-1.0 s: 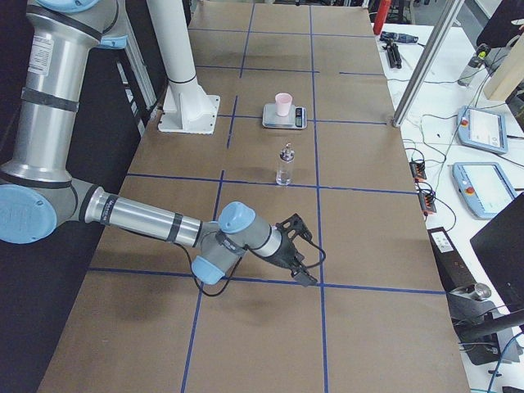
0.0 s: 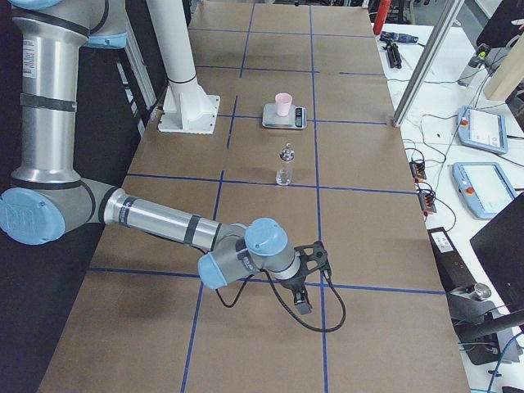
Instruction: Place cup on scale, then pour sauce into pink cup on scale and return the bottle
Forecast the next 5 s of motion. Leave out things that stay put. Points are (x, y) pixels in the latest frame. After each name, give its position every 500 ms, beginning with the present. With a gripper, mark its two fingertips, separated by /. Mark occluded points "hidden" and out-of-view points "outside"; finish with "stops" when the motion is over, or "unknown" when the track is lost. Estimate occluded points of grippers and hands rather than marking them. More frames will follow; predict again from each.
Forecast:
robot gripper: (305, 312)/(306, 309) (294, 302)/(294, 299) (282, 293)/(282, 289) (284, 287)/(284, 284) stops

